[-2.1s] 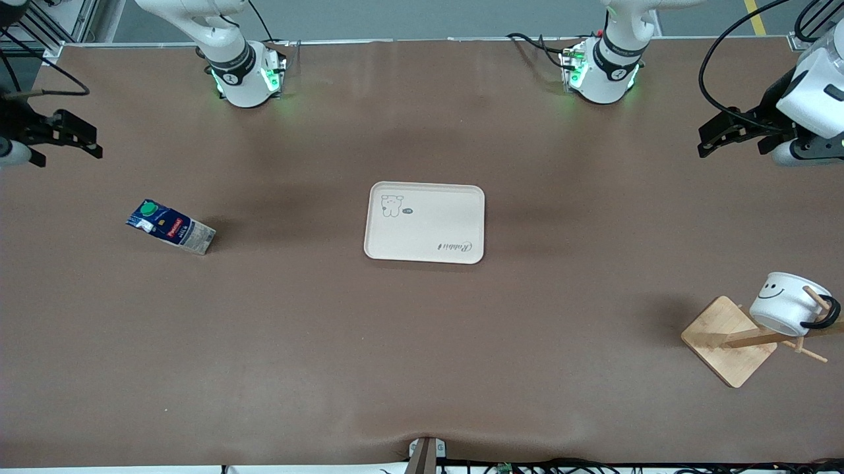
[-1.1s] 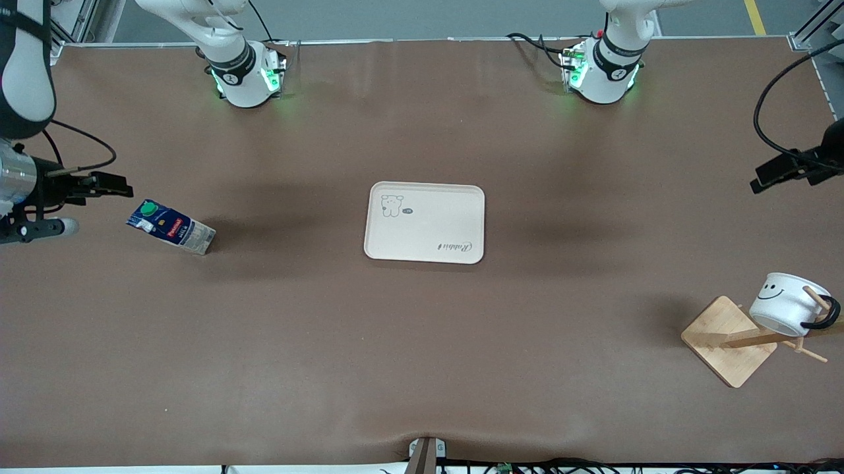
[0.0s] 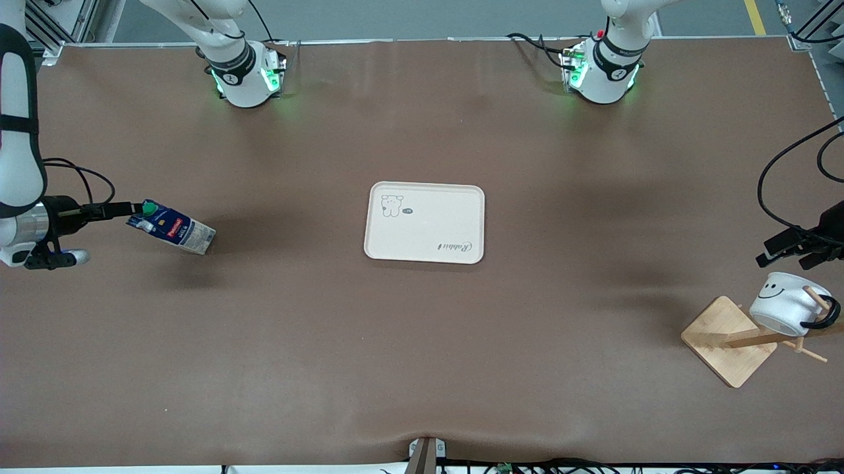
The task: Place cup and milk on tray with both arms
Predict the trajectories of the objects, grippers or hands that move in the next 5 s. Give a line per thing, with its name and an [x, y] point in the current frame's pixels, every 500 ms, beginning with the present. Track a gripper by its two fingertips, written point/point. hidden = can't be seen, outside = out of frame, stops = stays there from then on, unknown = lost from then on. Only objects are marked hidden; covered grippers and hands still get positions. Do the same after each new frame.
white smiley cup: [791, 304] [791, 305] [789, 313] [789, 314] [787, 312] [784, 307] [781, 301] [774, 286] [773, 283] [775, 281] [767, 273]
robot's left gripper: [761, 264]/[801, 265] [753, 282]/[786, 285] [750, 291]/[764, 293] [750, 293]/[754, 293] [753, 292]/[756, 293] [751, 289]/[755, 290] [750, 275]/[754, 276] [748, 257]/[751, 258] [753, 253]/[756, 253] [759, 250]/[763, 251] [753, 242]/[756, 243]
robot's right gripper: [108, 212]/[140, 208] [135, 205]/[167, 214] [139, 207]/[171, 220] [146, 203]/[178, 216] [143, 199]/[177, 213] [131, 205]/[166, 220] [135, 208]/[169, 223] [135, 200]/[170, 215] [129, 199]/[165, 214] [134, 206]/[168, 222] [145, 208]/[172, 220]

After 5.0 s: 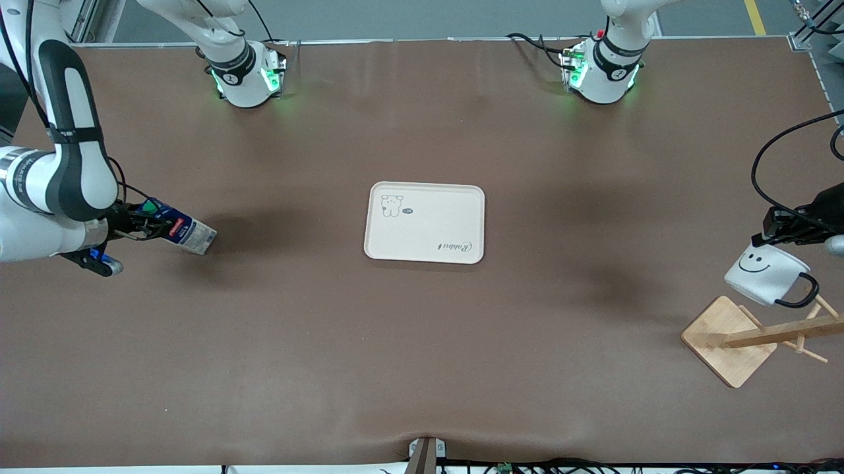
blue milk carton: [174, 225] [230, 221] [286, 217] [342, 213] [368, 214] [384, 215] stops
white smiley cup: [769, 274] [731, 265] [694, 255] [656, 246] [602, 233] [551, 216] [520, 209] [490, 207] [469, 210] stops
robot's left gripper: [754, 243]/[757, 244] [735, 232]/[738, 233] [697, 229]/[700, 229] [639, 222]/[642, 221] [582, 215]/[585, 214] [534, 204]/[537, 202] [504, 200]/[507, 198] [472, 203]/[474, 201] [449, 216]/[451, 213] [449, 220]/[450, 217] [447, 229]/[455, 211]
robot's right gripper: [145, 208]/[172, 221] [179, 198]/[199, 207] [243, 199]/[264, 204] [321, 196]/[344, 199] [352, 199]/[375, 202] [366, 197]/[388, 200] [357, 198]/[394, 204] [341, 187]/[381, 193] [293, 185]/[336, 195] [156, 178]/[195, 185] [77, 171]/[129, 167]

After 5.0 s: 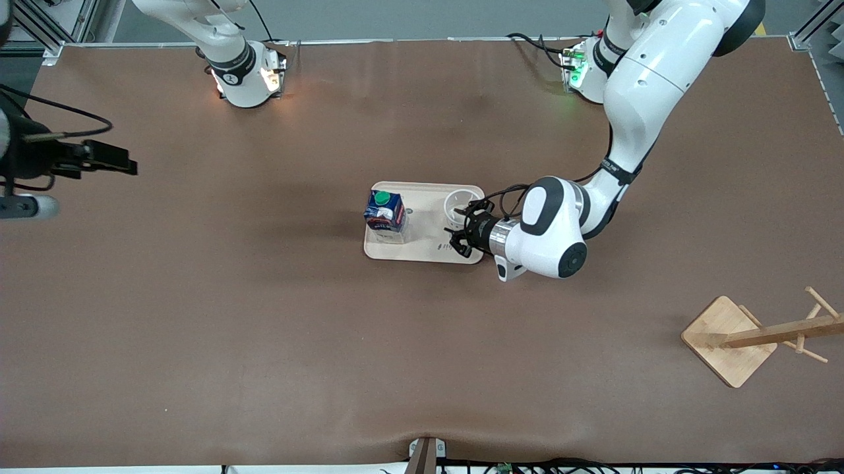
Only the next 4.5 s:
robot's left gripper: [447, 228]/[455, 211] [454, 244]/[473, 212] [511, 267]/[535, 235] [598, 277]/[629, 251] [671, 251]/[715, 238] [691, 209]/[742, 200] [712, 172]/[762, 164] [714, 168]/[765, 161] [714, 163]/[765, 156] [713, 160]/[765, 154]
robot's right gripper: [80, 172]/[132, 168] [46, 150]/[97, 140] [34, 140]/[85, 132] [29, 139]/[81, 133] [11, 137]/[62, 135] [14, 144]/[65, 142] stops

